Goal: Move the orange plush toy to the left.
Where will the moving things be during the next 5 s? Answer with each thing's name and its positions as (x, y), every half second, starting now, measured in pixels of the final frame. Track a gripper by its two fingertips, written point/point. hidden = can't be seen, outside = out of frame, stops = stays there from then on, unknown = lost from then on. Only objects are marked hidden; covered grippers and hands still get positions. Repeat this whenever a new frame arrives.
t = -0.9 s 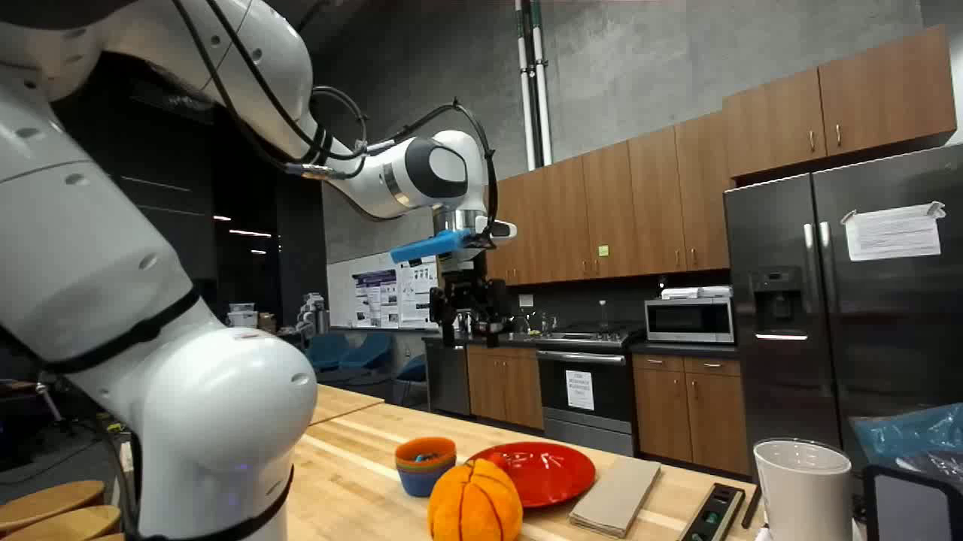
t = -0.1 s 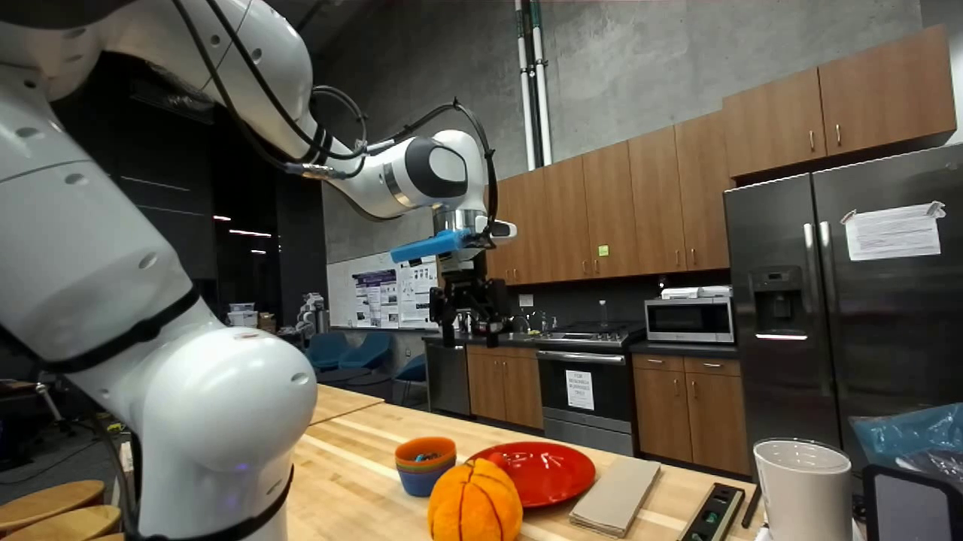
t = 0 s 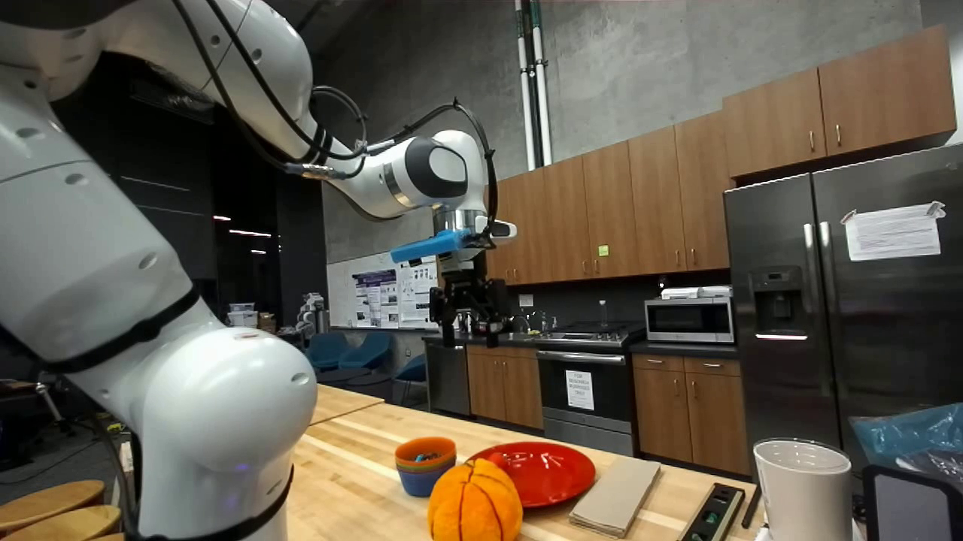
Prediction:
orange plush pumpkin: (476, 506) (476, 506) (476, 506) (476, 506) (476, 506) (478, 506) (503, 511) (501, 512) (476, 448) (453, 397) (441, 384)
gripper: (492, 349)/(451, 349) (492, 349)/(451, 349) (478, 360)/(437, 361) (450, 406)/(408, 410) (457, 457)/(411, 463) (469, 472)/(425, 480) (497, 484)/(468, 496) (482, 497)/(475, 500) (456, 438)/(453, 440) (439, 373)/(436, 375) (428, 370)/(425, 372)

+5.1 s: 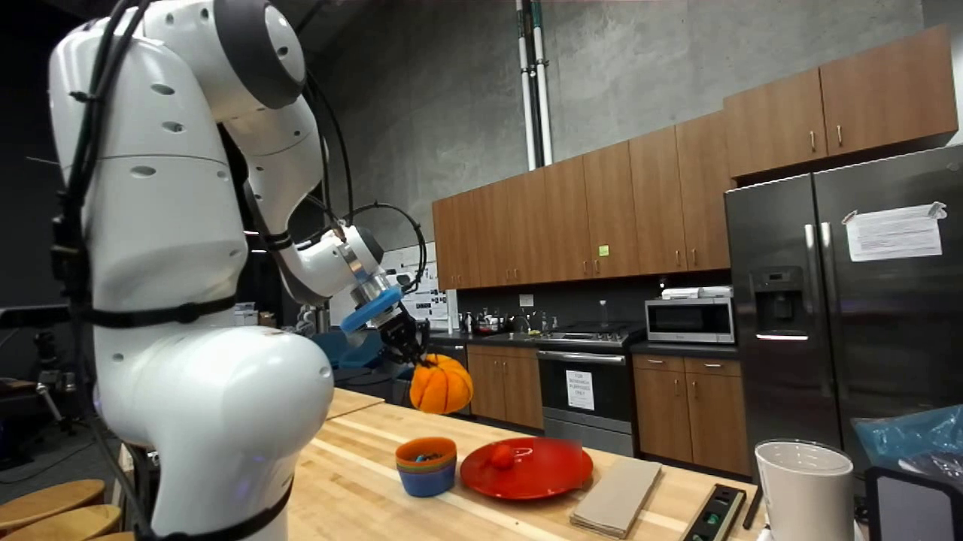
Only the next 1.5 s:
orange plush pumpkin: (441, 385) (438, 411) (431, 423) (430, 435)
gripper: (428, 371)/(426, 373) (427, 396)/(424, 398) (415, 417)/(412, 418) (416, 418)/(404, 426)

